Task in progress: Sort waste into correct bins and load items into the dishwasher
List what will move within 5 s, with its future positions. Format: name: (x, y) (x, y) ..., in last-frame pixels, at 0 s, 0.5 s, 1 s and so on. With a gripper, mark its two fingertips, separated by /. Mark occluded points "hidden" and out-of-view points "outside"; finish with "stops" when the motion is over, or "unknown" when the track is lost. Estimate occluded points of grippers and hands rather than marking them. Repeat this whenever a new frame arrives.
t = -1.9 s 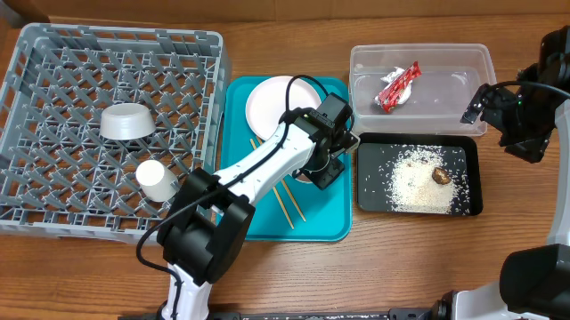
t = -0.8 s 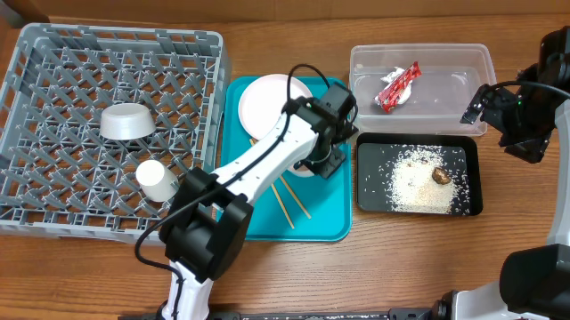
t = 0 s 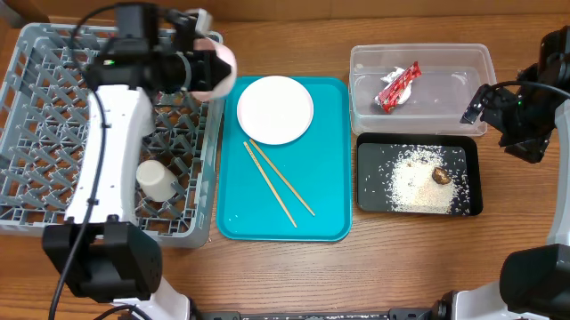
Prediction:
pink bowl: (215, 69) (191, 60) (186, 68) (175, 68) (179, 68) (172, 73) (165, 82) (160, 95) (159, 100) hidden (159, 100)
robot's left gripper: (228, 68)/(228, 68) (200, 54)/(200, 54) (192, 58)/(192, 58) (181, 58)/(181, 58) (185, 58)/(185, 58) (181, 67)/(181, 67) (171, 90)/(175, 80) (143, 96)/(166, 73) (187, 112)/(226, 95) (248, 148)/(289, 135) (248, 191)/(283, 180)

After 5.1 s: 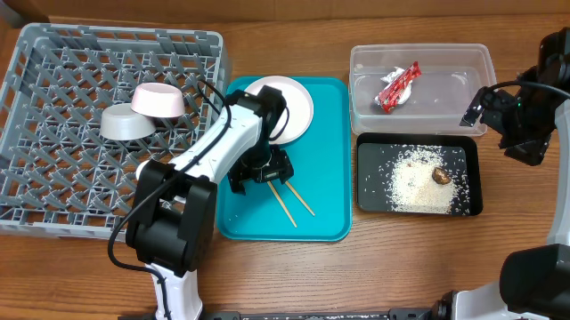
wooden chopstick: (270, 184) (266, 186) (260, 187) (231, 152) hidden hidden hidden hidden hidden hidden hidden
wooden chopstick: (282, 178) (282, 178) (289, 187) (289, 187) (289, 187) (289, 187) (289, 187) (289, 187) (287, 187) (281, 190) (258, 170)
robot's left gripper: (245, 194)/(280, 183) (251, 196)/(270, 192) (260, 193)/(260, 193) (231, 151)/(231, 151) (195, 135)/(195, 135) (187, 140)/(207, 141) (258, 143)/(283, 139) (274, 180)/(299, 174) (270, 184)/(293, 179) (279, 185)/(279, 185) (270, 183)/(270, 183)

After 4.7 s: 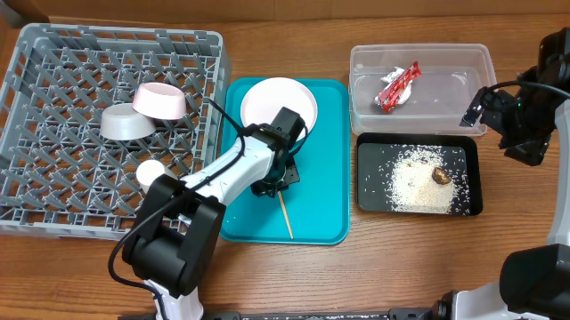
white plate: (279, 111) (280, 112) (281, 112) (281, 112) (281, 112) (281, 112) (281, 112) (267, 122) (262, 98) (250, 82) (228, 84)
wooden chopstick: (279, 190) (240, 152) (206, 123) (195, 125) (202, 135) (202, 135) (202, 135) (202, 135) hidden hidden hidden
robot's left gripper: (276, 187)/(276, 187) (255, 157)/(255, 157) (191, 108)/(192, 108) (197, 113)/(197, 113) (193, 111)/(203, 112) (242, 107)/(266, 113) (291, 126)/(313, 141) (295, 145)/(296, 146) (301, 121)/(301, 121) (272, 73)/(272, 73) (238, 61)/(238, 61)

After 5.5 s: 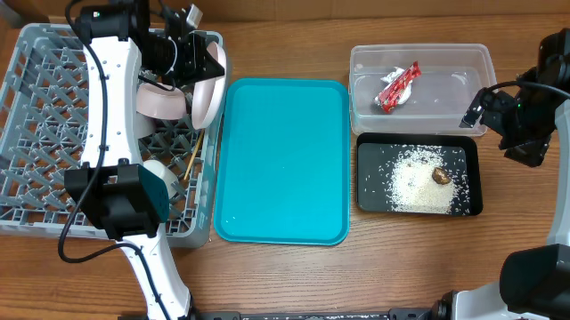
white plate: (208, 85) (206, 93) (204, 100) stops
robot's left gripper: (224, 72)/(224, 72) (187, 93)/(223, 82) (151, 113)/(196, 100) (149, 126)/(197, 116) (135, 154)/(189, 144) (128, 203)/(185, 196) (132, 216)/(188, 209) stops
robot's right gripper: (461, 126)/(505, 153) (459, 123)/(503, 149) (389, 84)/(433, 92) (385, 100)/(429, 108) (397, 120)/(443, 127) (417, 154)/(467, 160) (411, 153)/(460, 160) (415, 127)/(464, 133) (424, 162)/(471, 162) (412, 178)/(460, 172) (411, 183)/(459, 176)

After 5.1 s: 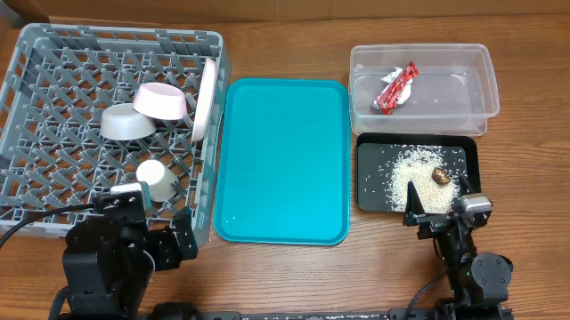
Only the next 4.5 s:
robot's left gripper: (133, 218)/(188, 210) (133, 218)/(188, 210) (132, 218)/(188, 210) (142, 199)/(192, 193) (150, 186)/(197, 181) (155, 191)/(201, 185) stops

